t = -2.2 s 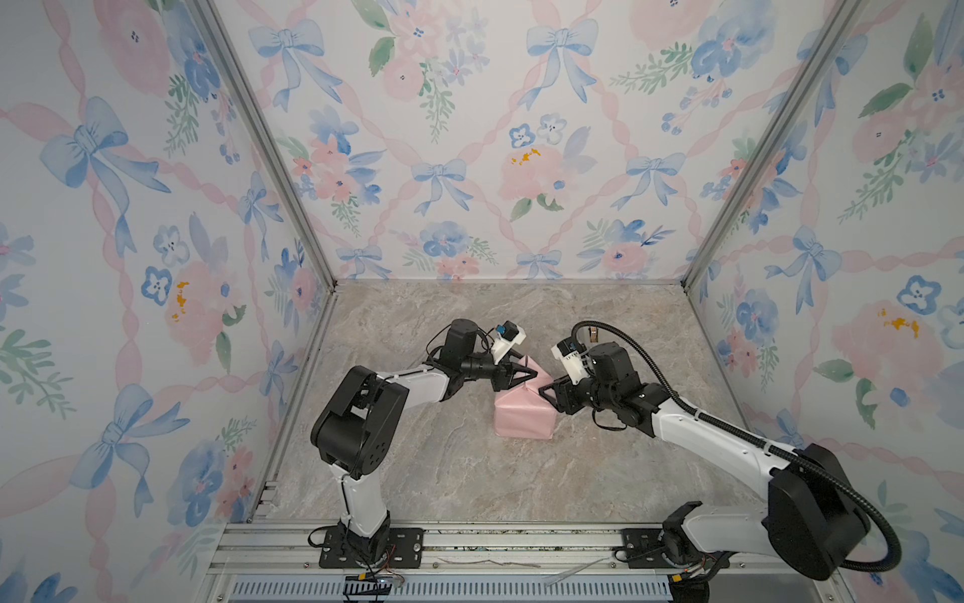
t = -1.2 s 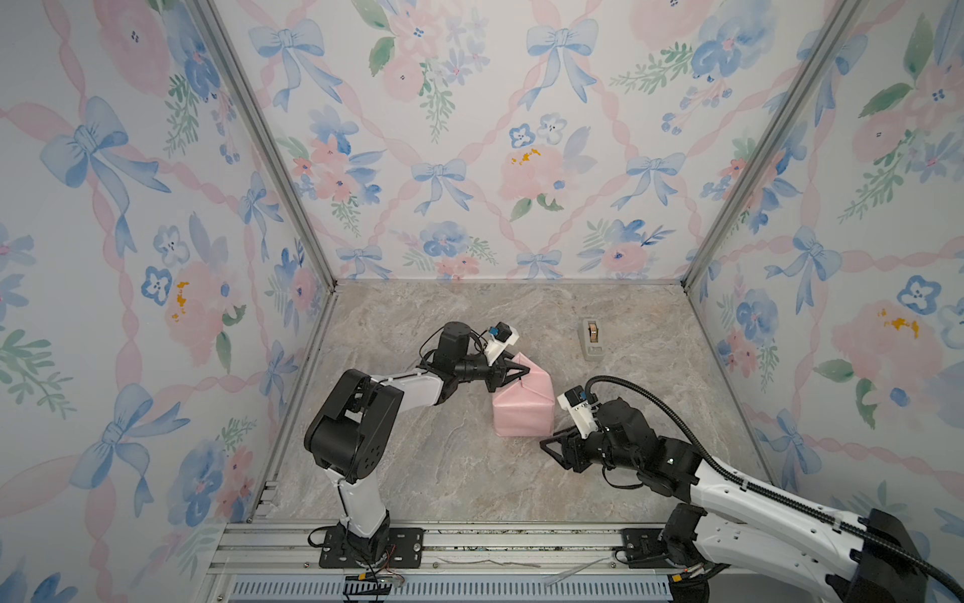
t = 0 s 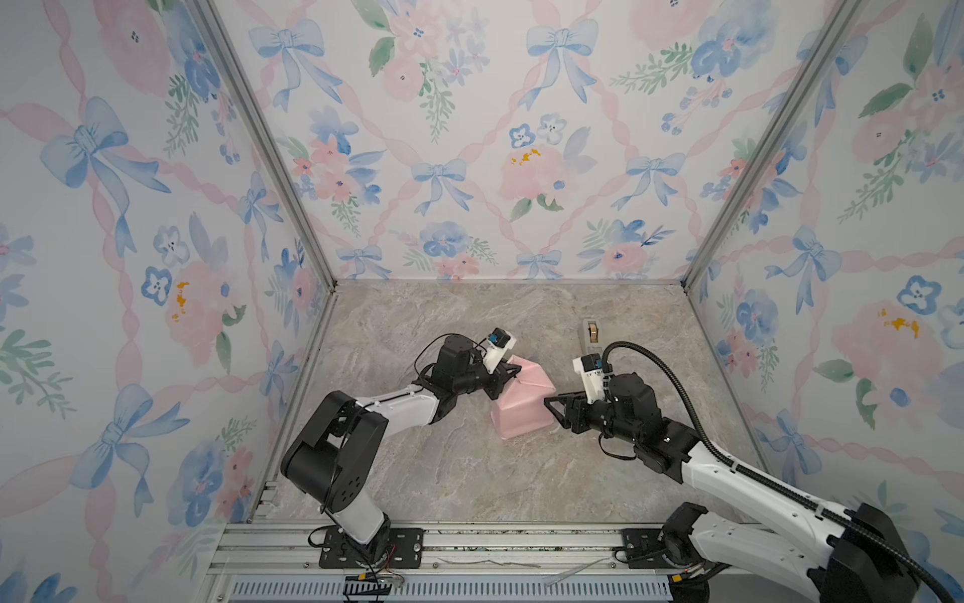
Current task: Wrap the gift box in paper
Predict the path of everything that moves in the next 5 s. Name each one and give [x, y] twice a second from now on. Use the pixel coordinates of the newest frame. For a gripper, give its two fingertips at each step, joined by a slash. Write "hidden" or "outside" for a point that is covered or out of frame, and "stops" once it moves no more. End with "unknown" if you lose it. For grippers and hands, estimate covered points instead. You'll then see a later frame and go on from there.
robot's left gripper: [519, 367]/[520, 369] [521, 370]/[522, 373] [521, 370]/[526, 375] [523, 384]/[528, 393] [522, 387]/[530, 401] [522, 387]/[530, 401] [503, 364]/[520, 378] [496, 375]/[513, 386] [496, 375]/[512, 387] [479, 381]/[501, 384] [496, 398]/[515, 396]
robot's right gripper: [544, 401]/[557, 398] [535, 412]/[545, 411] [537, 408]/[547, 407] [539, 397]/[555, 398] [540, 371]/[567, 374] [529, 384]/[556, 382] [530, 391]/[556, 388] [530, 392]/[555, 390] [533, 385]/[553, 383] [539, 391]/[554, 391] [539, 394]/[555, 397]

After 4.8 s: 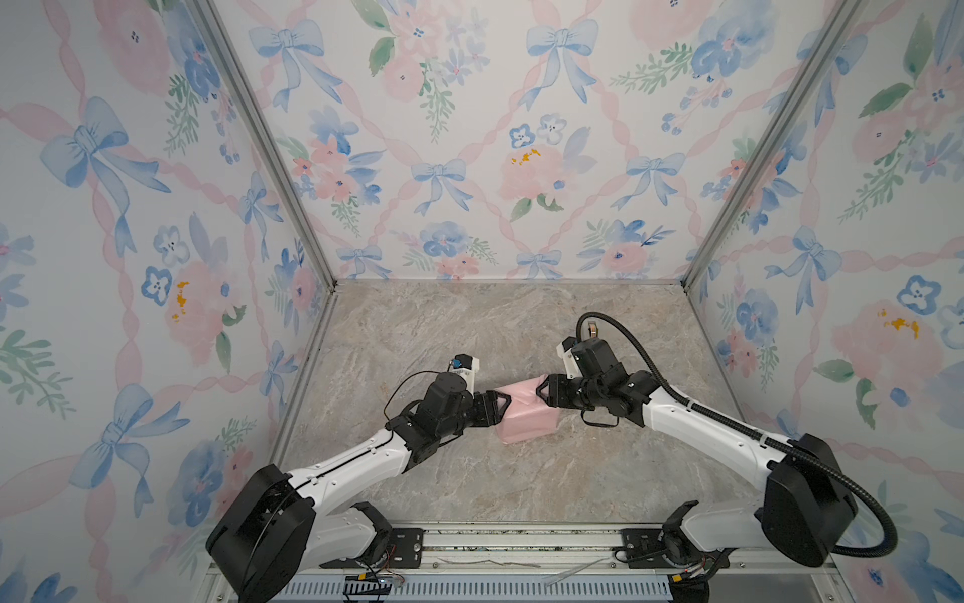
robot's left gripper: [490, 399]/[510, 398] [499, 391]/[519, 390] [494, 361]/[516, 373] [501, 376]/[521, 389] [499, 378]/[519, 391] [497, 380]/[517, 393] [496, 381]/[516, 394] [496, 385]/[515, 397] [496, 384]/[516, 396] [487, 380]/[509, 391] [484, 366]/[505, 374]
robot's right gripper: [537, 392]/[553, 394] [542, 395]/[557, 398] [530, 397]/[544, 395] [531, 396]/[545, 394] [553, 390]/[571, 388] [551, 436]/[565, 437] [542, 425]/[553, 428] [540, 383]/[557, 388] [528, 381]/[551, 390] [526, 389]/[543, 393] [525, 389]/[540, 392]

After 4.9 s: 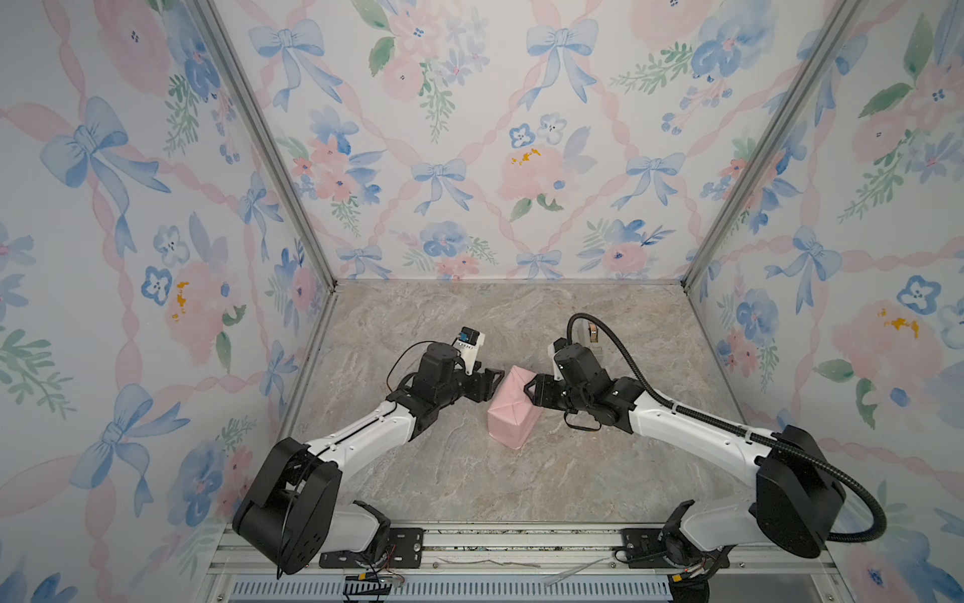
robot's left gripper: [482, 365]/[503, 374] [490, 360]/[511, 369] [496, 355]/[517, 363] [486, 362]/[507, 371] [487, 389]/[506, 396] stops
robot's right gripper: [525, 389]/[540, 392] [524, 390]/[539, 392] [524, 390]/[538, 392] [525, 390]/[539, 392] [525, 387]/[547, 391] [523, 392]/[544, 399] [524, 394]/[535, 397] [523, 394]/[535, 397] [575, 350]/[589, 354] [603, 329]/[612, 332] [595, 338]/[600, 340]

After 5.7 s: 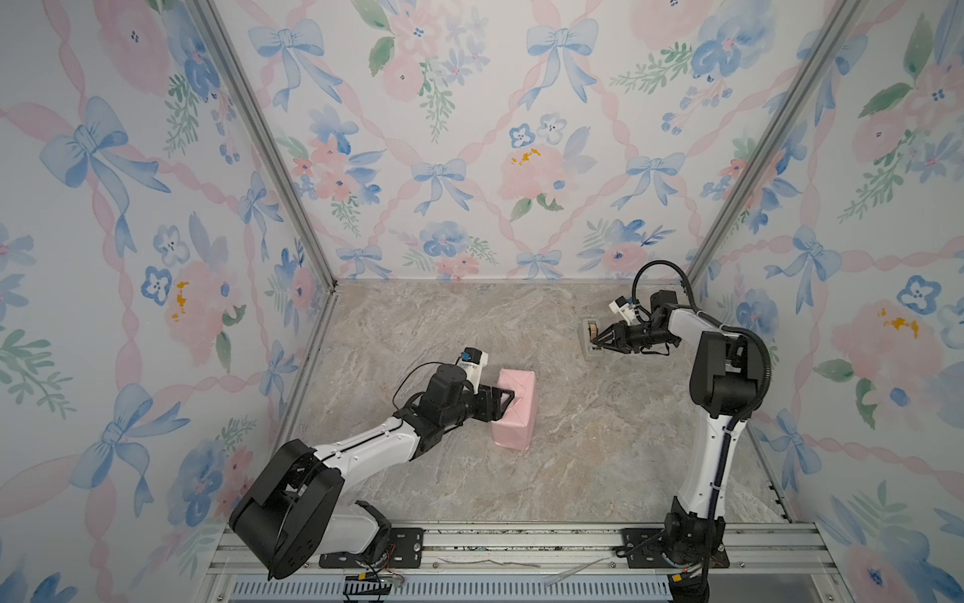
robot's right gripper: [592, 342]/[597, 344] [591, 341]/[594, 344] [590, 341]/[592, 343] [590, 343]/[590, 343] [594, 339]/[594, 340] [598, 355]/[598, 355] [597, 363]/[597, 363] [598, 369]/[598, 369] [602, 370]/[602, 371] [605, 370]/[605, 370] [609, 372]/[610, 372]

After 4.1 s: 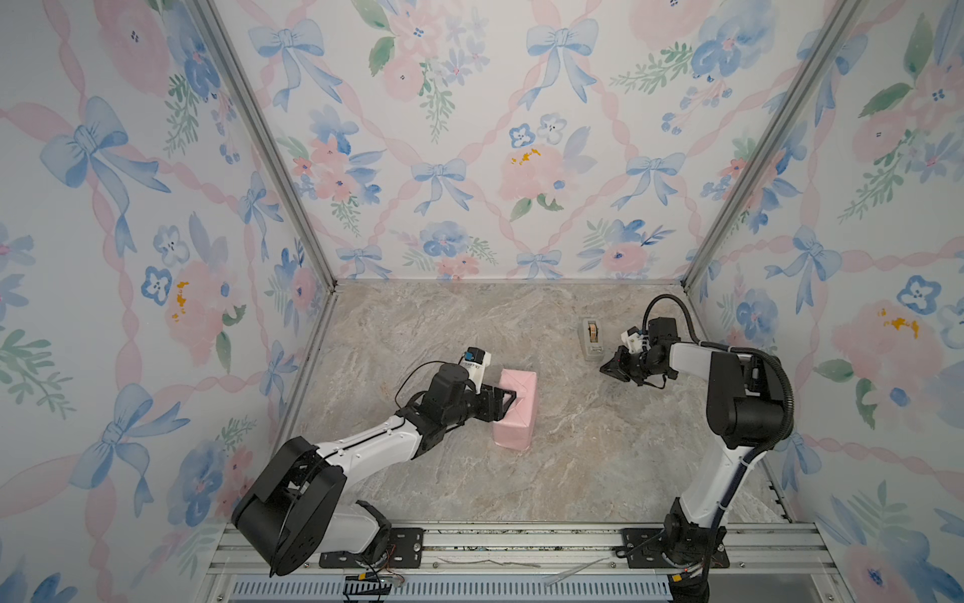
robot's right gripper: [602, 370]/[602, 371] [606, 371]/[607, 371] [610, 374]/[611, 374] [601, 361]/[601, 361] [538, 374]/[539, 374] [519, 386]/[519, 386] [526, 393]/[526, 393] [528, 397]/[529, 397] stops

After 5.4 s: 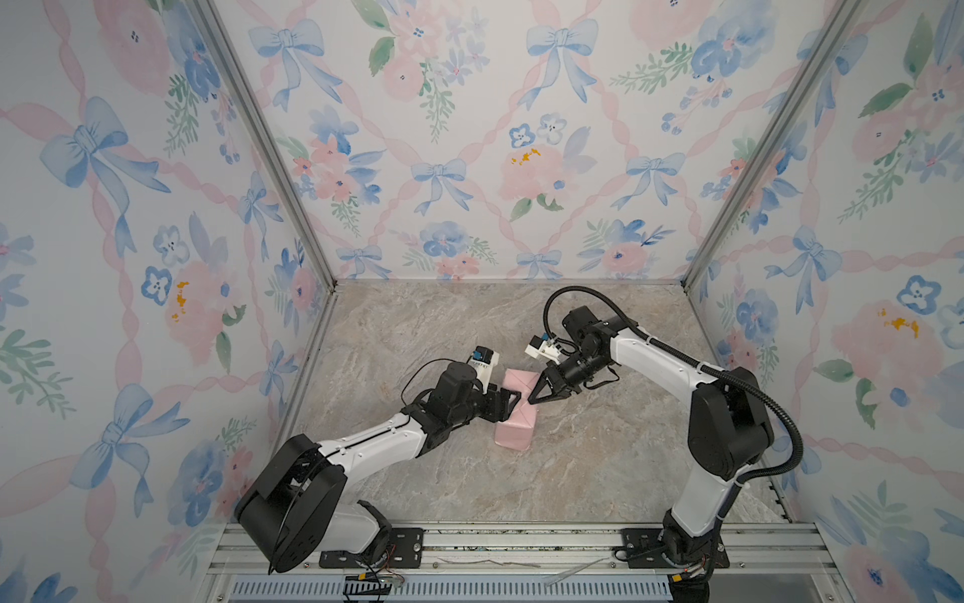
robot's left gripper: [497, 388]/[520, 396] [497, 388]/[520, 395] [503, 381]/[519, 388] [526, 384]/[527, 385] stops

